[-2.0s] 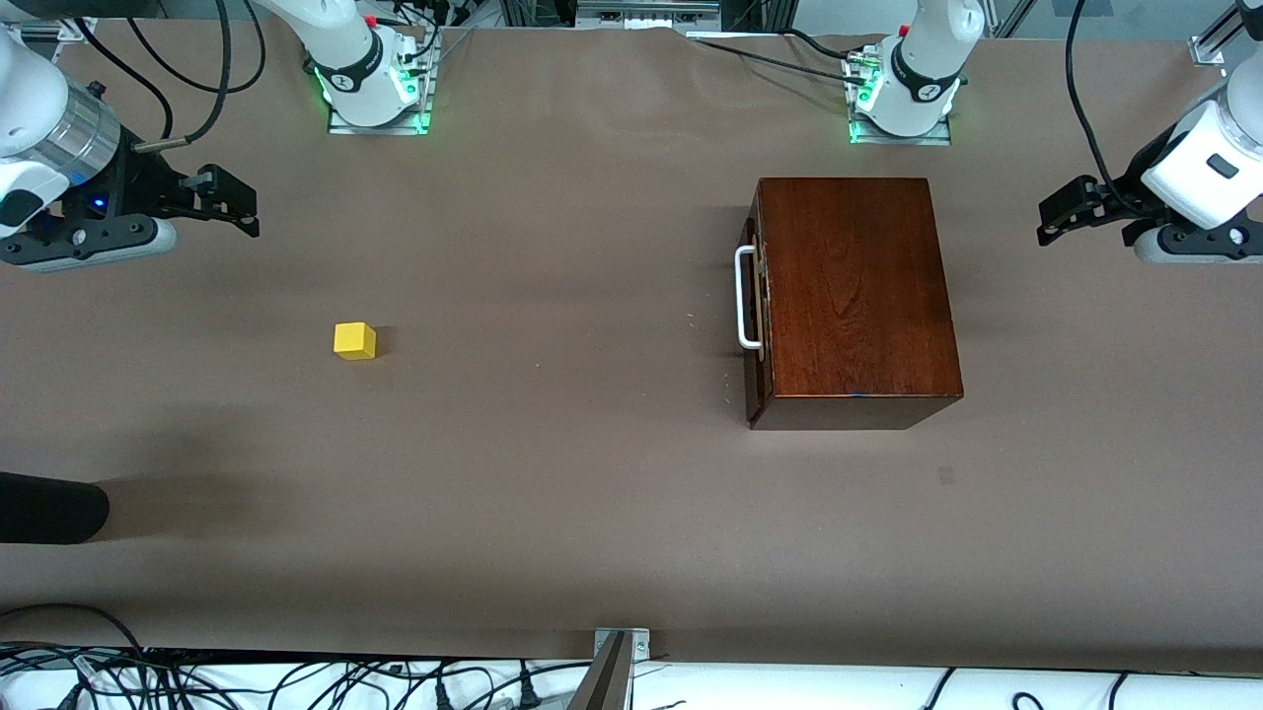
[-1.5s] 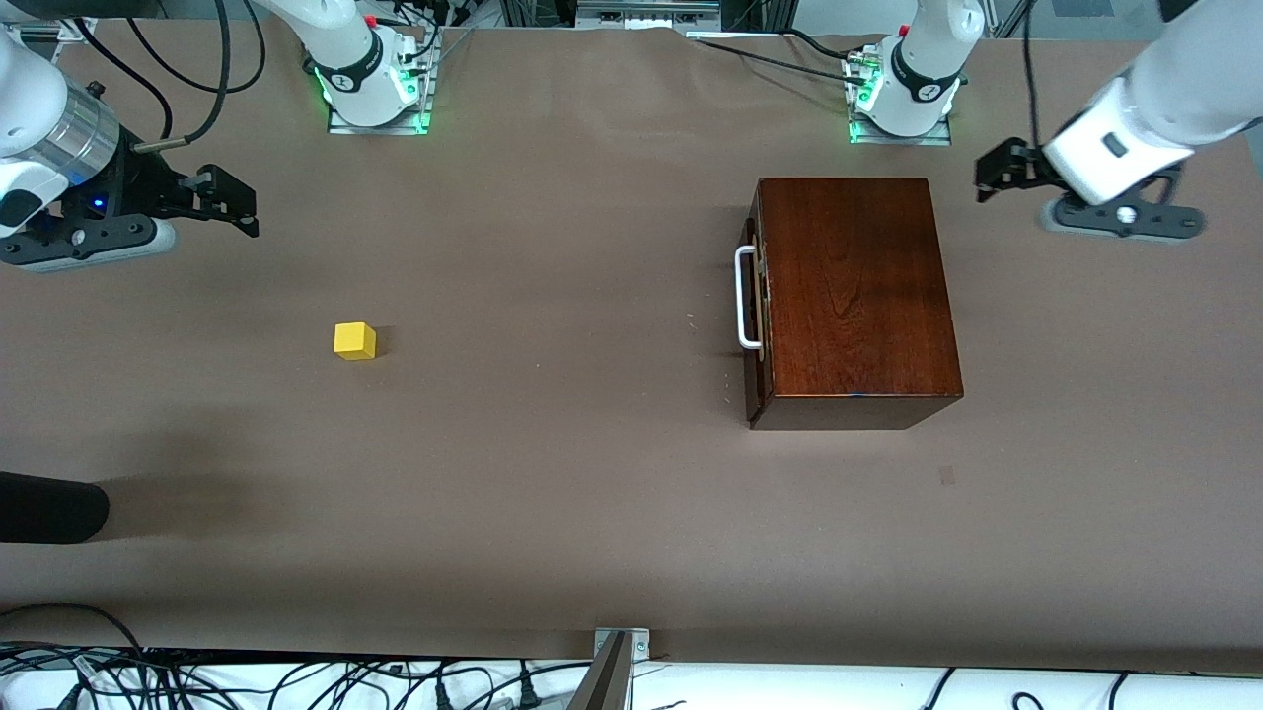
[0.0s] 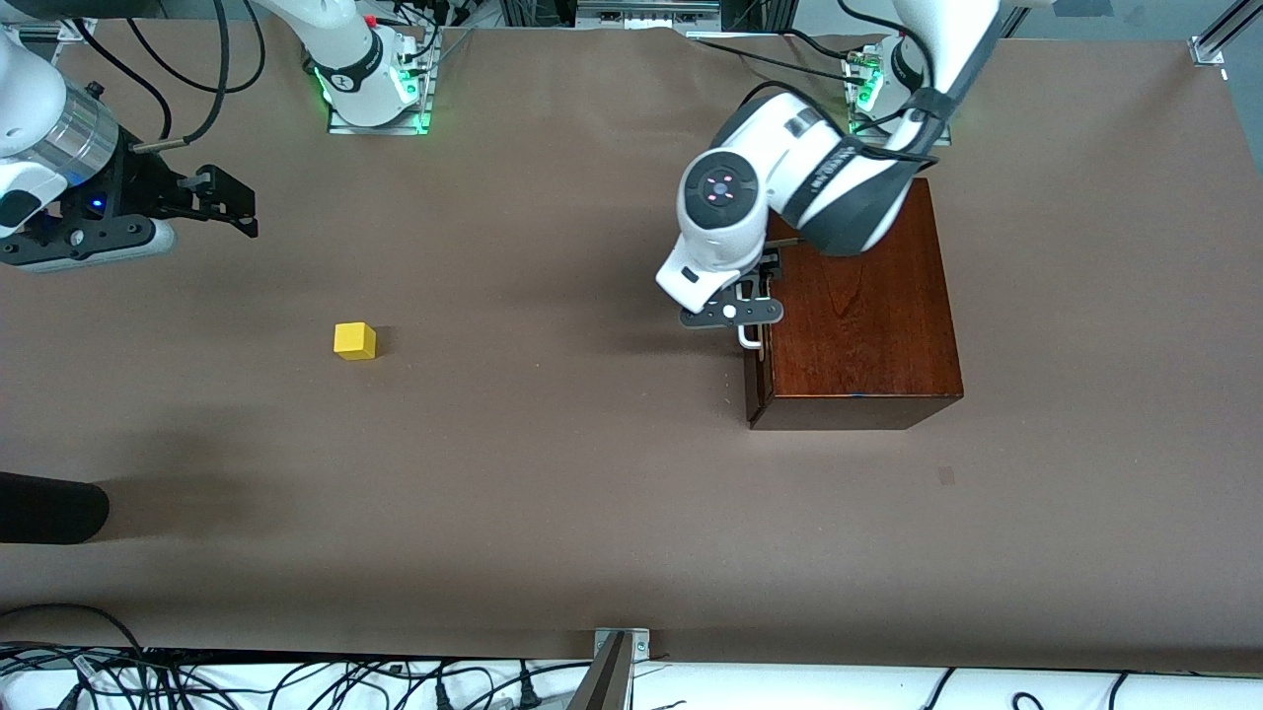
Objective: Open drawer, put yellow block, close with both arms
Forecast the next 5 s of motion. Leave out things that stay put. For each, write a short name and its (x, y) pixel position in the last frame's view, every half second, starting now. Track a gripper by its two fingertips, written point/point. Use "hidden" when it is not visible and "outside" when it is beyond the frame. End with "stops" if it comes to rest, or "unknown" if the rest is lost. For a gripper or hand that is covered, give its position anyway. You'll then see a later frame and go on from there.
wooden drawer with white handle: (829, 300) (829, 300) (829, 300) (829, 300) (818, 300) (794, 300) (774, 300) (760, 300) stops
robot's left gripper: (696, 280)/(755, 275) (692, 283)/(749, 278) (692, 290)/(747, 284) (688, 292)/(741, 286) (677, 293)/(731, 287) (650, 295)/(704, 288) (628, 293)/(682, 288) (617, 294)/(671, 289) (611, 287)/(668, 281) (710, 284)/(776, 270) (853, 279)/(929, 275)
robot's right gripper: (173, 244)/(252, 232) (173, 244)/(251, 232) (173, 244)/(251, 232) (173, 244)/(251, 232) (172, 245)/(250, 233) (166, 251)/(244, 239) (164, 260)/(243, 249) (170, 280)/(248, 270) (217, 310)/(287, 301) (247, 325)/(312, 317) (273, 324)/(333, 318)

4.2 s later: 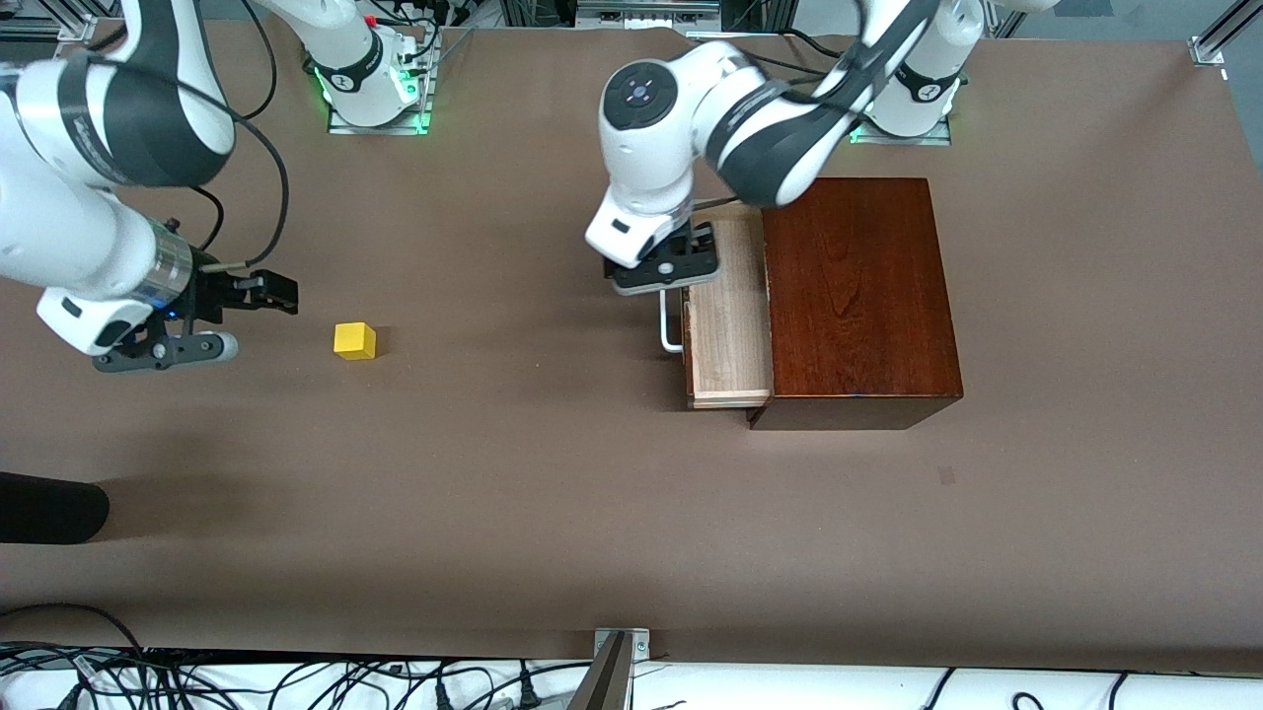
yellow block: (355, 341) (355, 341) (355, 341) (355, 341) (355, 341) (355, 341) (348, 337) (378, 327) (497, 303) (649, 251) (680, 255)
robot's left gripper: (631, 279)/(691, 269) (752, 286)/(821, 274) (899, 273)/(977, 274) (1045, 263)/(1128, 266) (1081, 246)/(1164, 245) (1075, 244)/(1158, 244) stops
robot's right gripper: (222, 316)/(291, 307) (255, 324)/(319, 316) (282, 330)/(341, 324) (306, 341)/(360, 336) (318, 339)/(370, 335) (331, 339)/(372, 336) (337, 338)/(367, 336) (339, 325)/(373, 317) (470, 304)/(503, 284) (642, 248)/(665, 220) (713, 251)/(725, 224)

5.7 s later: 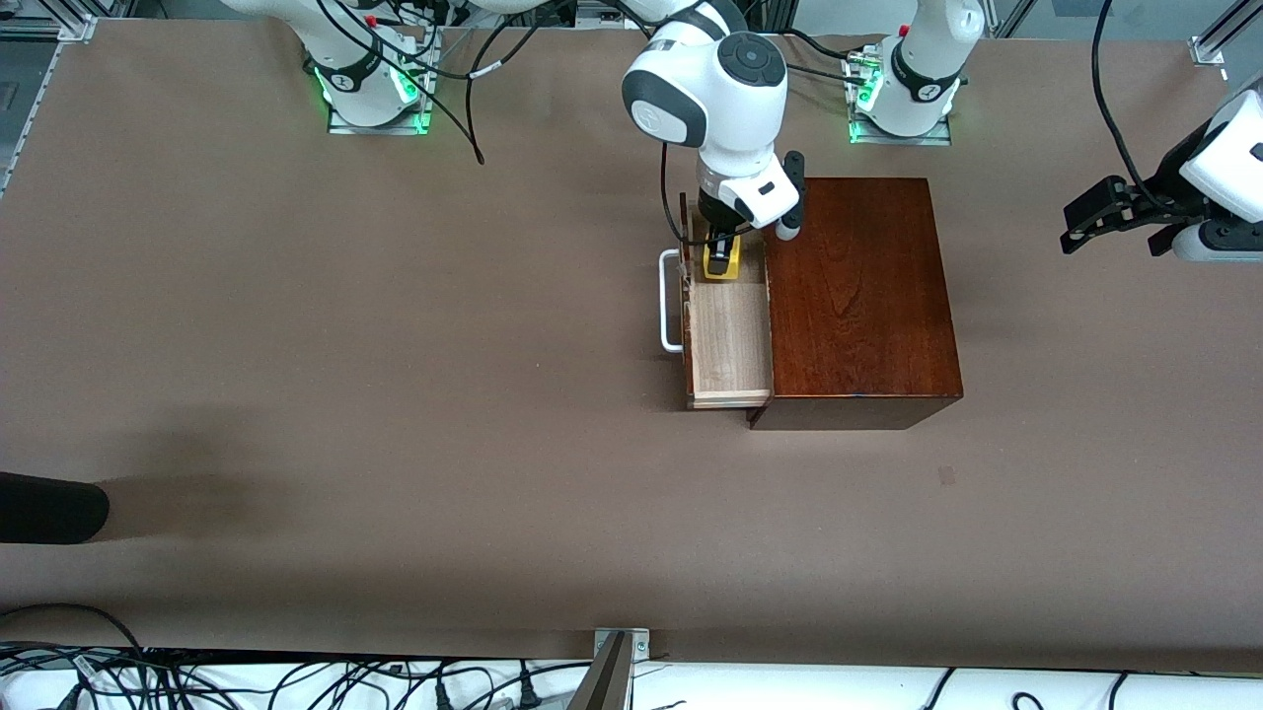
wooden drawer with white handle: (754, 300) (754, 300) (754, 300) (754, 300) (754, 300) (754, 300) (754, 300) (754, 300) (756, 300) (764, 300) (814, 300)
robot's left gripper: (1068, 243)/(1150, 244) (1067, 243)/(1150, 244) (1066, 243)/(1149, 244) (1066, 243)/(1149, 244) (1046, 230)/(1128, 235) (895, 198)/(963, 230) (755, 206)/(793, 261) (651, 229)/(667, 285) (643, 259)/(642, 311) (670, 272)/(668, 324) (716, 273)/(718, 326)
robot's right gripper: (716, 272)/(719, 244) (709, 282)/(711, 254) (708, 286)/(708, 258) (718, 297)/(724, 247) (595, 336)/(629, 276) (386, 343)/(449, 281) (222, 291)/(298, 241) (145, 274)/(226, 244) (140, 269)/(223, 243) (139, 270)/(222, 244) (126, 269)/(210, 244)

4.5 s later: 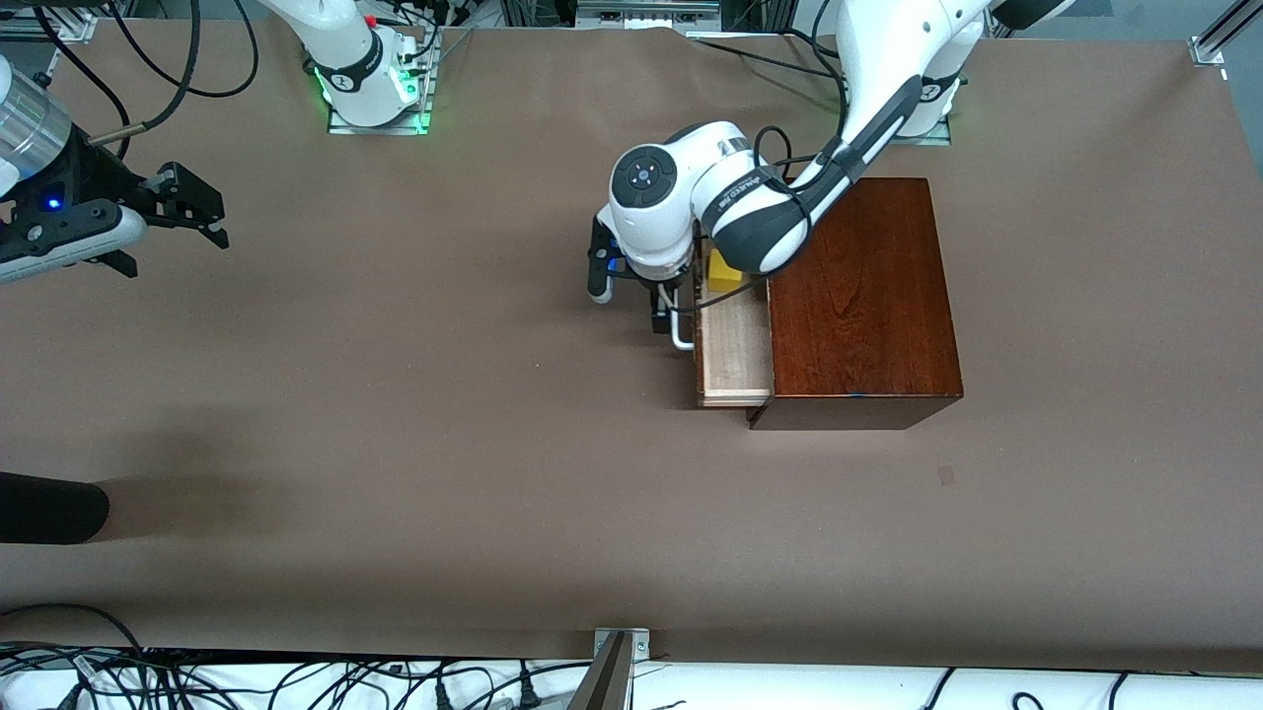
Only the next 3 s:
wooden drawer with white handle: (764, 300) (814, 300) (829, 300) stops
robot's left gripper: (671, 272)/(669, 324) (717, 273)/(718, 326) (733, 276)/(736, 330) (721, 253)/(733, 312) (837, 245)/(883, 302) (1012, 244)/(1091, 281) (1060, 241)/(1145, 243)
robot's right gripper: (138, 270)/(222, 244) (125, 269)/(210, 244) (115, 263)/(200, 242) (125, 248)/(208, 236) stops

